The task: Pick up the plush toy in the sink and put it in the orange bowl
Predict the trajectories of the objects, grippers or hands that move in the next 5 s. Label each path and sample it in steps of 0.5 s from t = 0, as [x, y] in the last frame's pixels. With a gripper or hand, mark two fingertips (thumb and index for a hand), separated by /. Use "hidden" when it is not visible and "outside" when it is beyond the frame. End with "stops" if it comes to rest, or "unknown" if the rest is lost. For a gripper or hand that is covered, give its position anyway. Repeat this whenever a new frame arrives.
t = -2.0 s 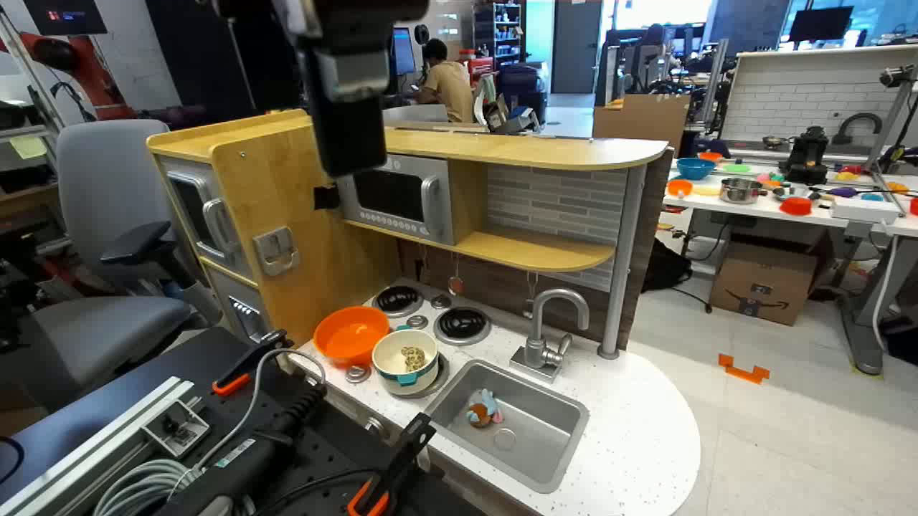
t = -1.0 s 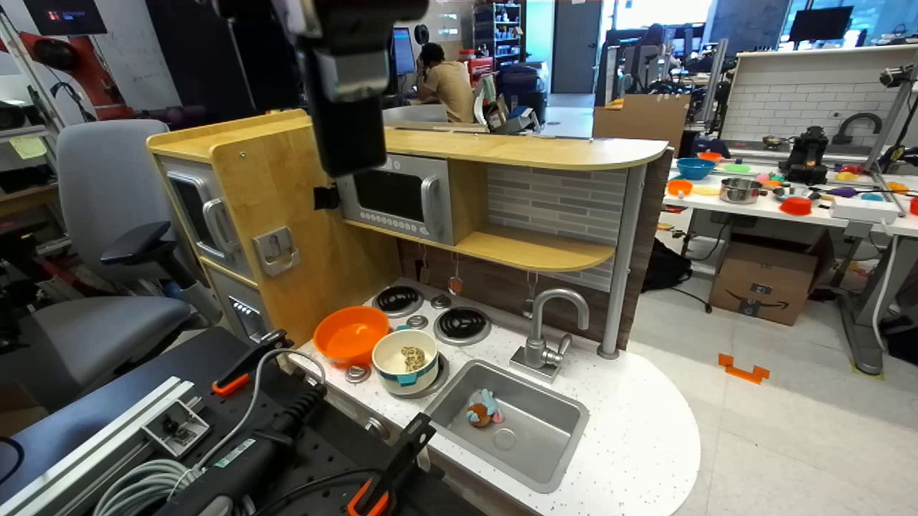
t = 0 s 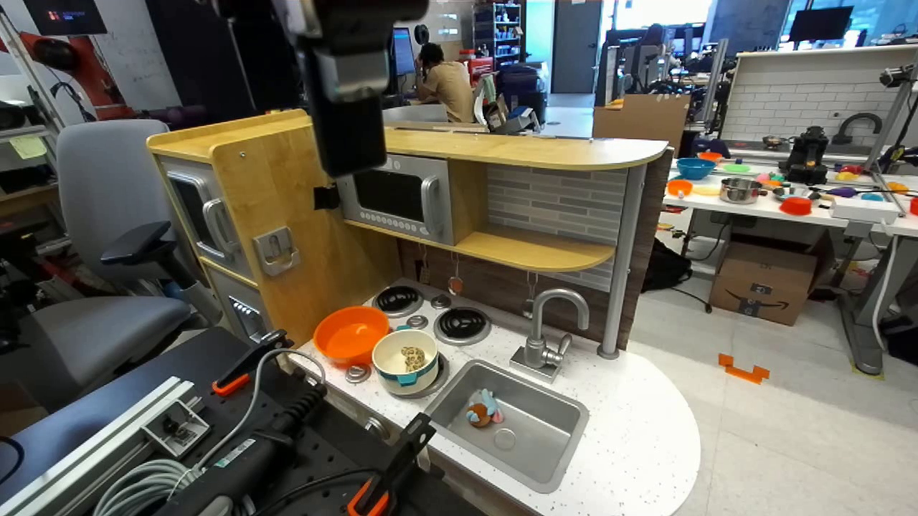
gripper: [351, 167]/[279, 110] [351, 167]/[279, 110] [365, 189]/[293, 129] [440, 267]/[364, 207] [490, 323]/[417, 281] [488, 366]/[425, 338] [497, 390]/[440, 369] [496, 409]/[445, 393] [492, 401]/[444, 394] [506, 410]/[458, 408] [505, 434]/[458, 433]

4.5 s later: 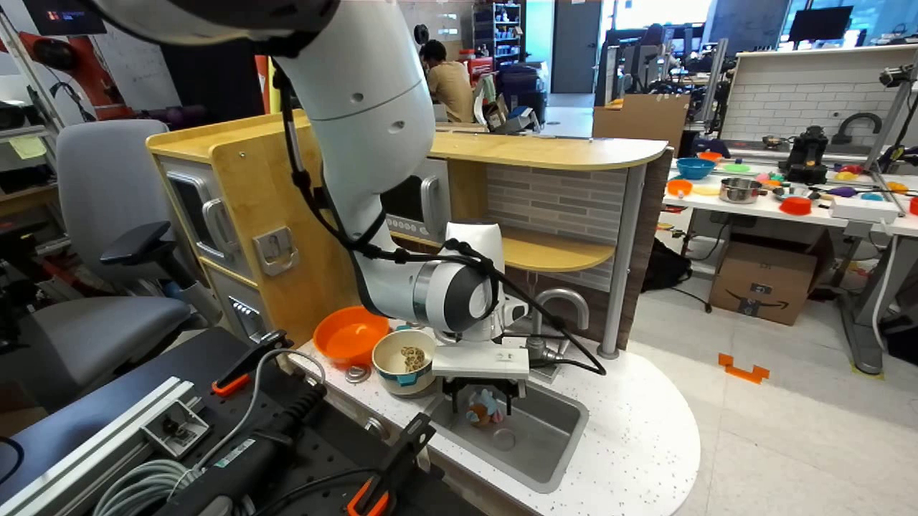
gripper: [506, 412]/[458, 410] [505, 434]/[458, 433] [507, 404]/[463, 405] [502, 412]/[458, 413] [499, 411]/[469, 413] [483, 406]/[480, 406] [497, 427]/[496, 427] [514, 431]/[501, 431] [522, 430]/[483, 429] [508, 415]/[463, 421] [501, 410]/[462, 431]

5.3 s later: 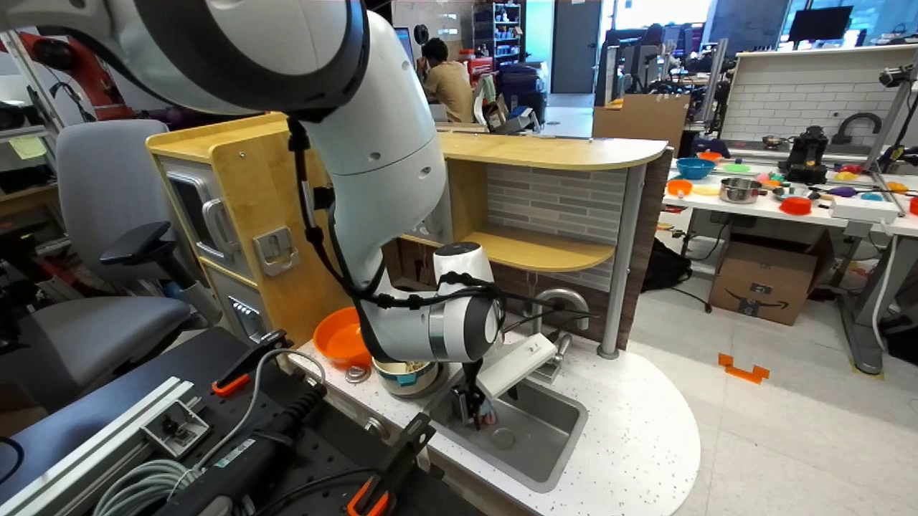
blue and brown plush toy: [478, 411] [478, 411] [477, 411] [480, 406] [492, 395] hidden [407, 325] [377, 309] [325, 281] [297, 271] [313, 295]
gripper: [512, 399]/[478, 426] [503, 404]/[472, 434] [495, 416]/[475, 435] [492, 420]/[490, 422] [509, 411]/[508, 412] [524, 392]/[523, 393] [466, 366]/[464, 367] [360, 306]/[358, 307] [306, 271]/[304, 272] [310, 282]/[308, 283] [325, 307]/[323, 308]

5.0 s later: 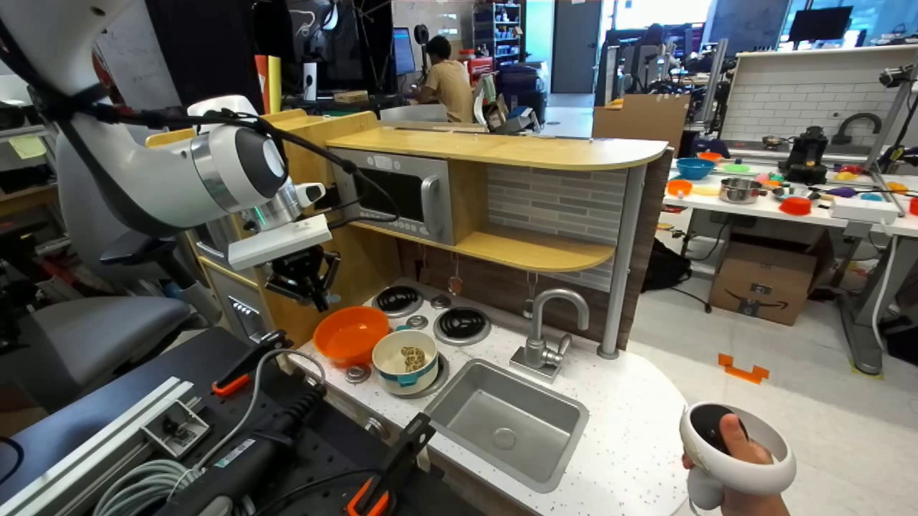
blue and brown plush toy: [313, 295] [335, 310] [348, 318] [355, 322] [356, 333] stops
human hand: [729, 417]/[686, 449] [720, 418]/[689, 452] [701, 403]/[681, 440] [682, 398]/[669, 438] [752, 432]/[719, 431] outside outside outside outside outside outside
gripper: [325, 307]/[323, 308] [346, 320]/[344, 321] [358, 331]/[357, 332] [357, 329]/[356, 330] [361, 325]/[341, 333] [377, 323]/[334, 337] [407, 341]/[355, 348] [426, 343]/[363, 337] [446, 319]/[368, 301] [445, 315]/[362, 295] [445, 315]/[362, 295]

